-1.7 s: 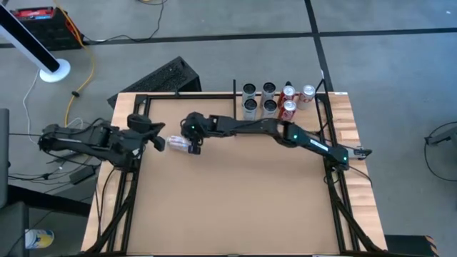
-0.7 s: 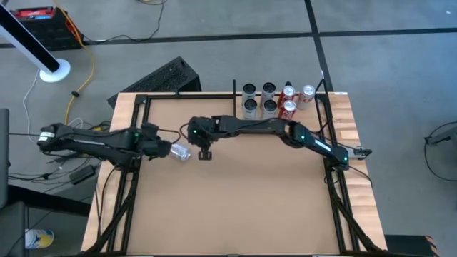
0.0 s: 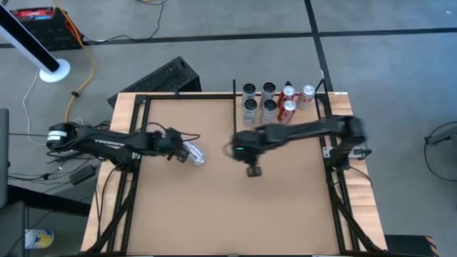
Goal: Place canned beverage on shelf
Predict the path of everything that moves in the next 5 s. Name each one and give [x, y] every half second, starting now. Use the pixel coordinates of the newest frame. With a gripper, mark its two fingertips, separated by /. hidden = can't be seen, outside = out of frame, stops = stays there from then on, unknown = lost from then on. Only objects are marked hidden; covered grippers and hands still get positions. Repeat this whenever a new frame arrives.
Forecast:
silver beverage can: [193, 153] [216, 156] [239, 159] [250, 158] [246, 152] hidden [253, 166] [273, 159] [265, 165] [259, 168] [258, 168]
robot's left gripper: [179, 145]/[179, 145] [219, 163]/[219, 163] [234, 167]/[234, 167] [240, 171]/[240, 171] [224, 160]/[224, 160] [208, 153]/[208, 153] [205, 150]/[205, 150] [208, 147]/[208, 147] stops
robot's right gripper: [241, 159]/[241, 159] [264, 172]/[264, 171] [261, 171]/[261, 170] [257, 162]/[257, 157] [249, 160]/[247, 144] [252, 166]/[249, 151] [249, 174]/[246, 159] [267, 166]/[266, 151] [260, 169]/[260, 153] [261, 166]/[260, 149] [260, 172]/[256, 154]

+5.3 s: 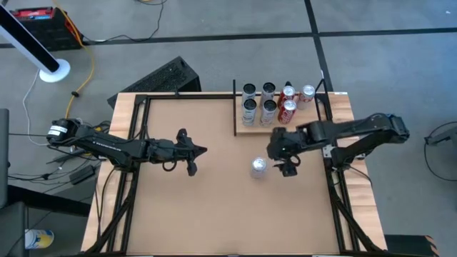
silver beverage can: [258, 168] [258, 168] [258, 168] [259, 166] [259, 162] [260, 159] [259, 159] [260, 159] [263, 159] stops
robot's left gripper: [208, 149]/[208, 149] [216, 156]/[216, 156] [238, 167]/[238, 167] [261, 181]/[261, 181] [259, 175]/[259, 175] [257, 174]/[257, 174] [256, 171]/[256, 171] [255, 168]/[255, 168] [251, 163]/[251, 163] [239, 157]/[239, 157] [200, 142]/[200, 142]
robot's right gripper: [272, 166]/[269, 149] [271, 169]/[270, 168] [268, 168]/[268, 168] [264, 159]/[264, 159] [267, 176]/[267, 176] [271, 183]/[271, 183] [270, 152]/[270, 151] [265, 158]/[265, 157] [271, 167]/[271, 167] [277, 171]/[277, 170] [272, 159]/[271, 157]

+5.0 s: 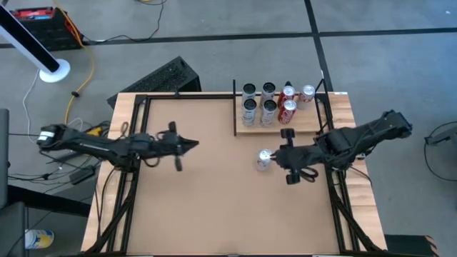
robot's left gripper: [200, 142]/[200, 142] [180, 142]/[180, 142] [182, 149]/[182, 149] [183, 151]/[183, 151] stops
robot's right gripper: [272, 159]/[271, 157] [269, 150]/[268, 147] [269, 147]/[268, 143] [270, 151]/[269, 139] [270, 154]/[268, 141] [270, 161]/[268, 149] [267, 162]/[264, 150] [267, 160]/[265, 148] [261, 155]/[258, 144] [261, 157]/[260, 145] [264, 158]/[263, 146]

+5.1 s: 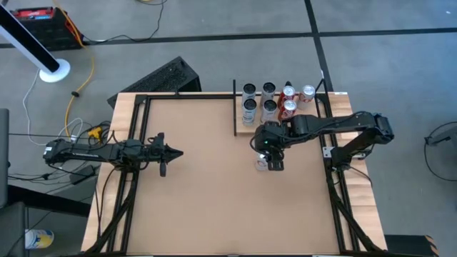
silver beverage can: [263, 160] [263, 160] [263, 160] [263, 160] [267, 157] [292, 140] [303, 123] [305, 116] stops
robot's right gripper: [264, 158]/[263, 145] [265, 163]/[263, 144] [267, 166]/[264, 148] [267, 163]/[265, 148] [271, 160]/[269, 148] [295, 144]/[295, 132] [306, 125]/[308, 113] [308, 120]/[310, 109] [307, 117]/[311, 106] stops

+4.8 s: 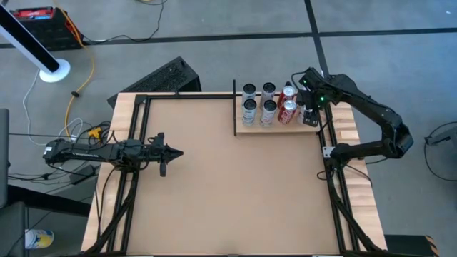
robot's right gripper: [306, 116]/[310, 105] [307, 116]/[311, 102] [308, 115]/[313, 101] [307, 117]/[309, 110] [308, 117]/[308, 117] [309, 114]/[309, 114] [299, 126]/[299, 126] [273, 147]/[273, 147] [271, 150]/[271, 150] stops

